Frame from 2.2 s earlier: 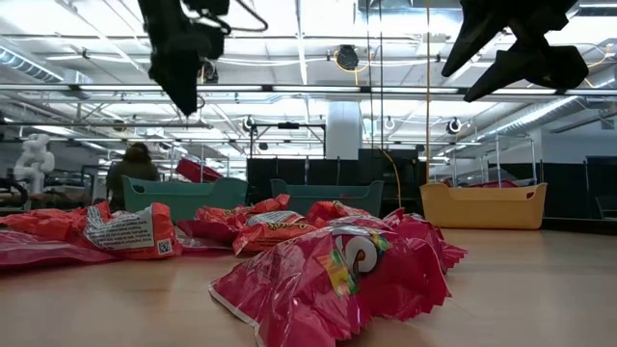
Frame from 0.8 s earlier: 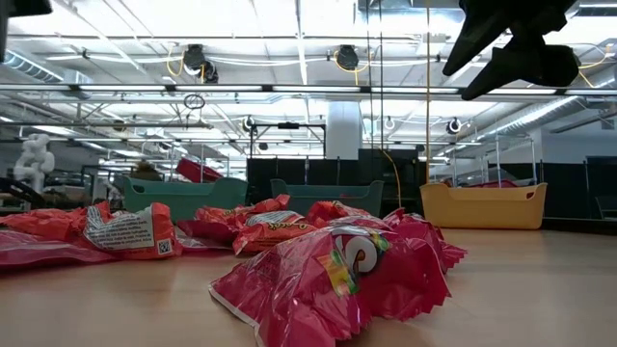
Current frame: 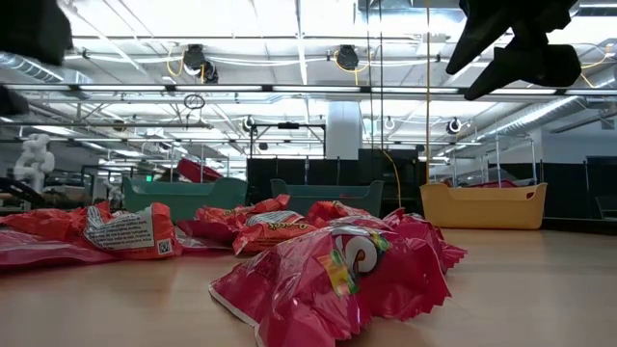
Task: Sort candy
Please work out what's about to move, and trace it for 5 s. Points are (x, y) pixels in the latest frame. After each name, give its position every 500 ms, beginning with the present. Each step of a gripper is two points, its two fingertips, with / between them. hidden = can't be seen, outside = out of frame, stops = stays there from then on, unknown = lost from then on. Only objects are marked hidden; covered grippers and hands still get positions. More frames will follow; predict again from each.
flat pink candy packet: (12, 246) (12, 243) (13, 240) (17, 72) (127, 70) (201, 117) hidden hidden hidden hidden hidden
robot's left gripper: outside outside outside outside (125, 73)/(125, 73) (196, 116)/(196, 116) (195, 150)/(196, 150) (191, 157)/(193, 155) (188, 146)/(190, 144) (190, 131)/(191, 127) (177, 110)/(174, 104)
robot's right gripper: (449, 75)/(466, 98) (450, 74)/(467, 98) (451, 74)/(467, 98) (447, 73)/(464, 97) (428, 66)/(446, 88) (419, 73)/(438, 93) (410, 75)/(430, 95) (407, 72)/(427, 93) (408, 73)/(426, 92) (406, 84)/(421, 97) (409, 90)/(415, 102)

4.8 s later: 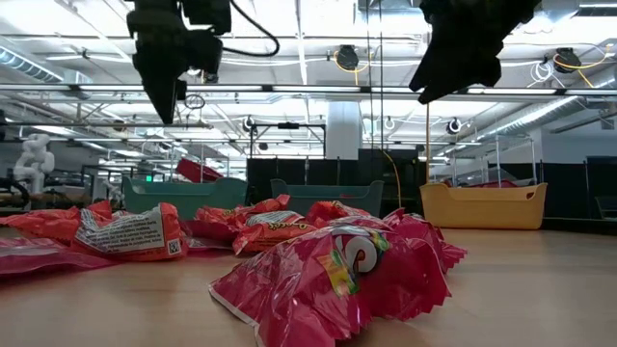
pink Ring Pop packet: (380, 229) (380, 229) (380, 229) (380, 229) (376, 227) (369, 197) (365, 96) (336, 114) (332, 150) hidden hidden
robot's left gripper: (166, 123)/(165, 118) (196, 84)/(190, 76) (160, 121)/(151, 115) (124, 117)/(114, 110) (120, 107)/(110, 99) (118, 107)/(108, 99) (120, 107)/(110, 100) (124, 109)/(114, 102) (127, 106)/(118, 98) (133, 100)/(124, 92) (133, 100)/(124, 93)
robot's right gripper: (411, 90)/(419, 102) (409, 91)/(415, 102) (403, 80)/(404, 94) (357, 134)/(358, 144) (358, 249)/(360, 242) (369, 200)/(369, 200) (364, 102)/(364, 102) (337, 115)/(337, 115) (334, 142)/(335, 143) (328, 169)/(333, 172) (321, 159)/(335, 167)

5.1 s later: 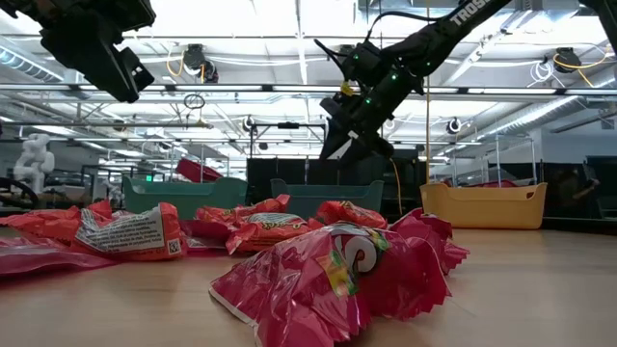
orange Reese's packet: (349, 217) (349, 217) (349, 217) (349, 217) (350, 216) (353, 214) (355, 132) (386, 74) (428, 113) hidden hidden
robot's left gripper: (133, 101)/(123, 93) (132, 101)/(123, 94) (132, 101)/(123, 94) (132, 101)/(123, 94) (132, 101)/(123, 94) (132, 101)/(123, 94) (132, 101)/(123, 94) (133, 101)/(123, 93) (143, 105)/(135, 98) stops
robot's right gripper: (321, 159)/(335, 168) (344, 161)/(358, 168) (362, 123)/(375, 131) (358, 123)/(362, 130) (352, 201)/(350, 203) (358, 232)/(359, 230) (357, 149)/(358, 150) (383, 87)/(385, 88) (431, 115)/(432, 116) (445, 152)/(448, 153) (444, 153)/(454, 154)

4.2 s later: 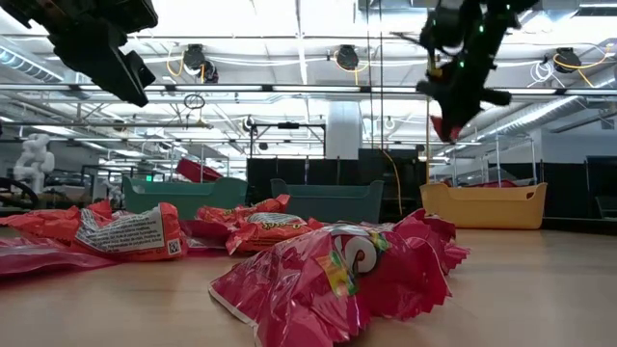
robot's right gripper: (446, 137)/(448, 138) (444, 153)/(449, 153) (444, 153)/(457, 155) (450, 152)/(465, 153) (443, 132)/(455, 136) (430, 116)/(438, 123) (410, 138)/(420, 145) (414, 168)/(425, 174) (413, 169)/(432, 178) (420, 202)/(420, 203) (422, 257)/(419, 253)

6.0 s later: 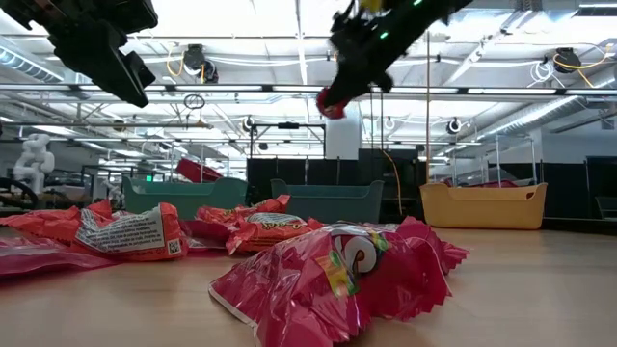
pink Ring Pop packet: (332, 103) (314, 162) (303, 197) stops
orange Reese's packet: (223, 218) (223, 218) (223, 218) (223, 218) (223, 218) (223, 218) (223, 218) (250, 175) (284, 120) (390, 74) (464, 147)
robot's right gripper: (326, 106)/(326, 106) (317, 142)/(322, 142) (314, 137)/(327, 138) (287, 121)/(298, 127) (238, 140)/(249, 145) (202, 189)/(216, 188) (219, 231)/(233, 227) (231, 222)/(232, 222) (284, 116)/(284, 116) (389, 69)/(389, 69) (461, 142)/(461, 142)

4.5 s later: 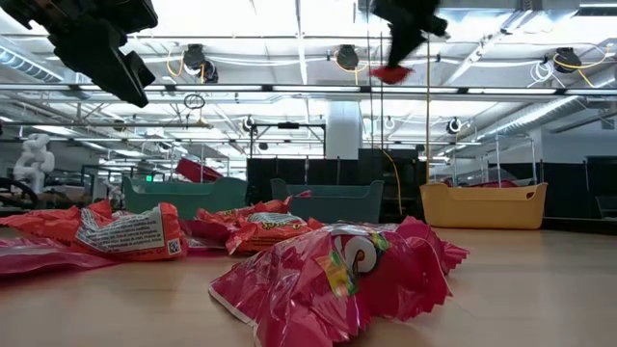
orange Reese's packet: (390, 74) (464, 147) hidden hidden hidden hidden hidden hidden hidden hidden hidden
orange Reese's packet: (270, 210) (270, 210) (270, 210) (270, 210) (270, 210) (270, 210) (270, 210) (270, 210) (271, 211) (273, 214) (327, 146)
robot's right gripper: (389, 69)/(389, 69) (461, 142)/(461, 142) (468, 159)/(481, 160) (466, 159)/(482, 160) (463, 159)/(480, 160) (402, 123)/(412, 133) (368, 77)/(372, 90) (287, 115)/(293, 125) (266, 197)/(272, 199) (272, 222)/(276, 221) (296, 128)/(297, 129)

